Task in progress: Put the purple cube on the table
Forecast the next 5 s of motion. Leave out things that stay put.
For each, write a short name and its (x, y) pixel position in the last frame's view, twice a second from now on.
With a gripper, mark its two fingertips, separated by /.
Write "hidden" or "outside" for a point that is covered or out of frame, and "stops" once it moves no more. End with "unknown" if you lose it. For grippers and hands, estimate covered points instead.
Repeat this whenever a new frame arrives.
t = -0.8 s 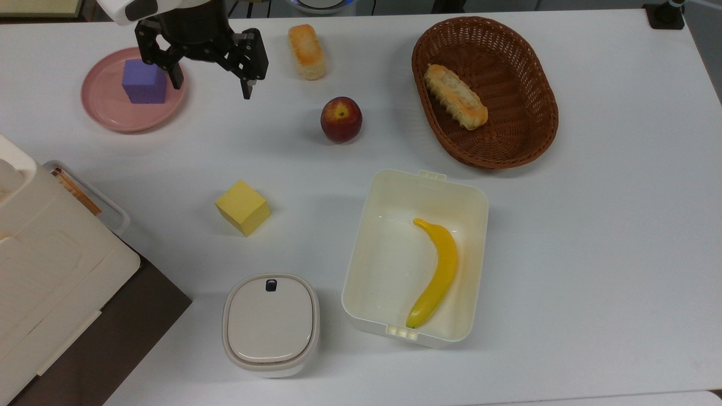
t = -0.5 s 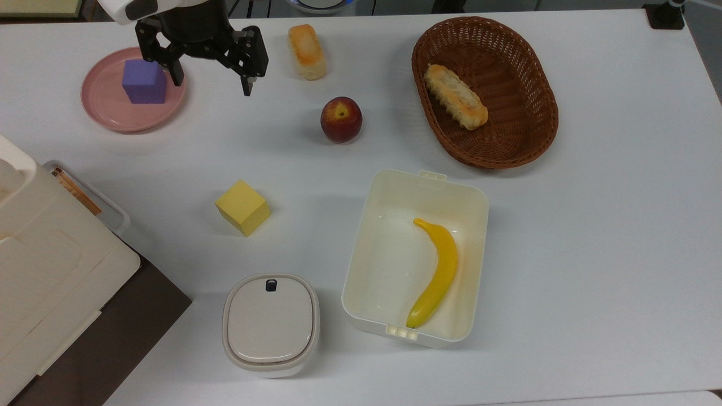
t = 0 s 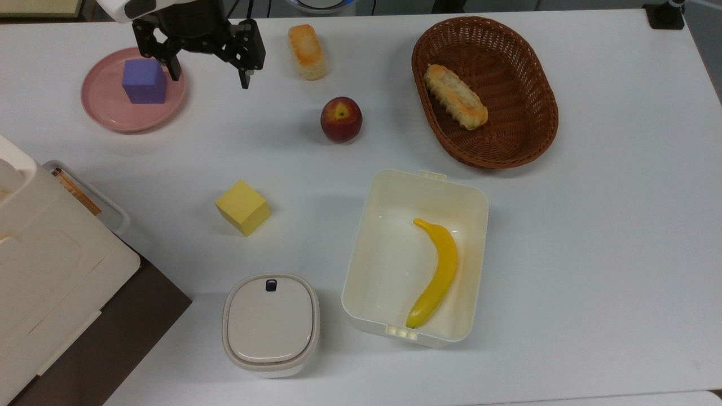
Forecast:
gripper: (179, 75)/(243, 82) (179, 58)/(241, 63) (141, 50)/(198, 57) (111, 51)/(163, 47) (112, 66)/(160, 61) (113, 72)/(160, 67) (121, 73)/(157, 69) (124, 71)/(146, 68) (130, 70)/(146, 68) (115, 69)/(165, 62) (117, 74)/(165, 67)

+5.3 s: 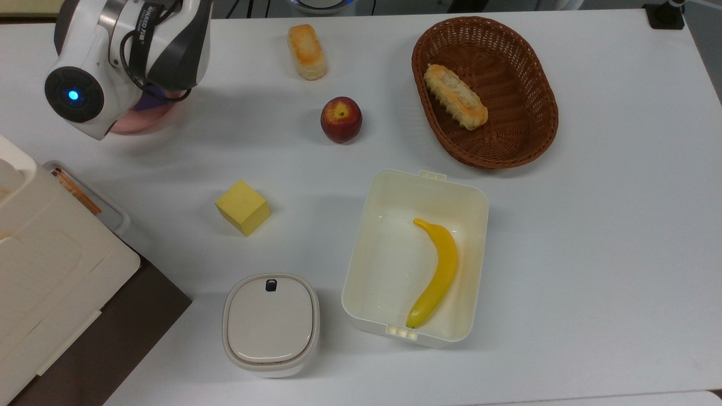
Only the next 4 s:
purple cube: (146, 88) (146, 88) (140, 89) (161, 93) (214, 126) (240, 149) (248, 155) stops
gripper: (115, 79)/(162, 71) (118, 85)/(159, 78) (124, 84)/(150, 80) (132, 81)/(160, 77) (200, 112)/(228, 108) (223, 146)/(267, 144) (224, 145)/(277, 143) (205, 115)/(265, 115) (193, 76)/(257, 76)

